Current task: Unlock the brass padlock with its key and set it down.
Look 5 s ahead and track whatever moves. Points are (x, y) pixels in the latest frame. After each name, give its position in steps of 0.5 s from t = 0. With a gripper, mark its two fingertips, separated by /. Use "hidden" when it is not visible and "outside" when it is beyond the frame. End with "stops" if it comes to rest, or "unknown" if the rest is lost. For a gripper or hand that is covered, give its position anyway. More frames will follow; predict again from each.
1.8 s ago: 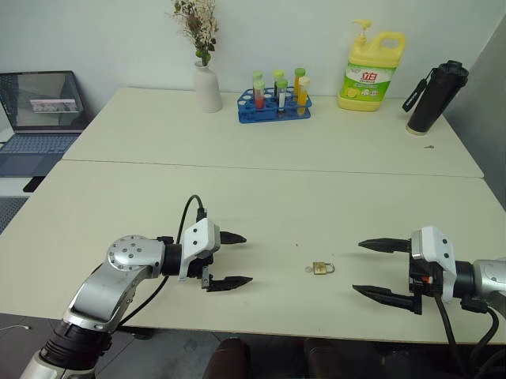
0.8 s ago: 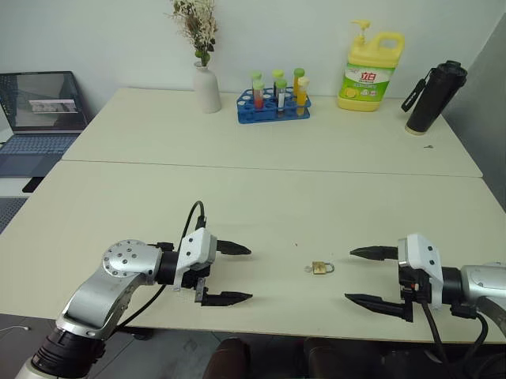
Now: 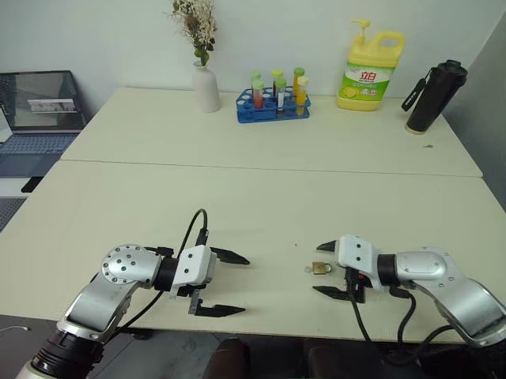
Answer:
brass padlock: (323, 268) (323, 268) (319, 269) (330, 237) (326, 202) (322, 188) (316, 189) (313, 190) (313, 190) (312, 193) (310, 199)
small silver key: (309, 269) (309, 269) (306, 269) (315, 235) (312, 201) (307, 188) (302, 189) (299, 190) (299, 191) (298, 194) (296, 200)
left gripper: (250, 263)/(246, 310) (248, 263)/(244, 309) (248, 262)/(244, 307) (244, 220)/(251, 257) (258, 198)/(269, 230) (276, 183)/(287, 210) (292, 181)/(301, 203) (300, 187)/(303, 196) (302, 189)/(303, 193) (301, 193)/(302, 196) (299, 199)/(300, 201)
right gripper: (316, 248)/(312, 287) (319, 250)/(314, 287) (315, 263)/(312, 276) (325, 229)/(323, 242) (323, 194)/(321, 207) (319, 181)/(317, 194) (313, 181)/(311, 195) (310, 182)/(309, 196) (310, 182)/(308, 196) (309, 185)/(307, 199) (307, 191)/(305, 205)

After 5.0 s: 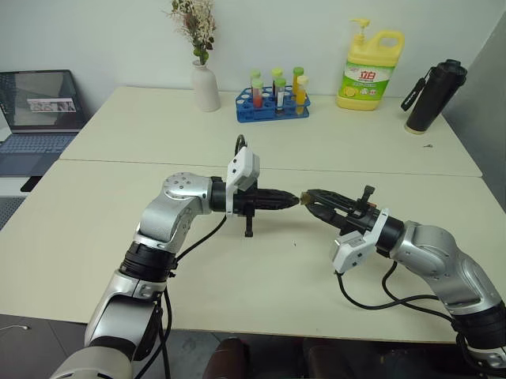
brass padlock: (310, 199) (310, 200) (310, 198) (310, 197) (311, 197) (311, 196) (311, 196) (312, 196) (309, 195) (300, 190) (301, 195)
small silver key: (296, 200) (296, 200) (296, 198) (296, 197) (297, 197) (297, 197) (296, 197) (297, 197) (293, 196) (285, 190) (286, 193)
left gripper: (299, 199)/(300, 201) (298, 198)/(299, 201) (299, 197)/(299, 200) (299, 196)/(300, 199) (292, 193)/(296, 205) (296, 189)/(302, 207) (304, 186)/(312, 203) (308, 190)/(314, 198) (303, 191)/(308, 198) (293, 186)/(298, 193) (295, 189)/(299, 197)
right gripper: (307, 191)/(305, 205) (307, 192)/(305, 205) (307, 191)/(305, 204) (307, 189)/(306, 203) (308, 188)/(307, 203) (308, 188)/(307, 203) (307, 189)/(308, 205) (308, 188)/(307, 204) (313, 182)/(307, 205) (335, 198)/(330, 214) (304, 193)/(303, 197)

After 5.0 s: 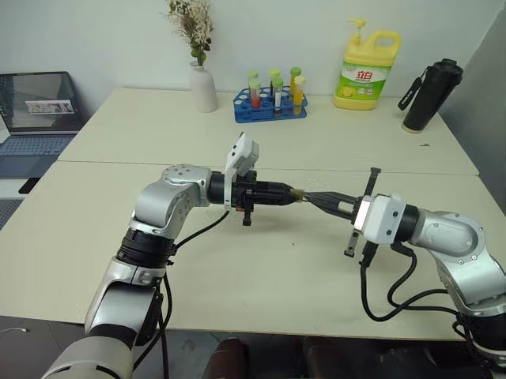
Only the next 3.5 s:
brass padlock: (301, 195) (303, 201) (301, 205) (301, 213) (300, 220) (297, 229) (296, 231) (294, 232)
small silver key: (286, 193) (288, 198) (285, 202) (285, 210) (285, 217) (282, 227) (282, 230) (281, 233)
left gripper: (295, 189)/(299, 197) (296, 195)/(300, 204) (295, 198)/(299, 208) (295, 206)/(300, 214) (295, 214)/(301, 220) (293, 223)/(299, 228) (289, 216)/(298, 224) (279, 203)/(290, 216)
right gripper: (304, 193)/(303, 197) (307, 197)/(306, 200) (310, 201)/(310, 204) (318, 206)/(316, 225) (326, 212)/(321, 245) (331, 220)/(325, 265) (331, 226)/(326, 271) (333, 235)/(328, 278)

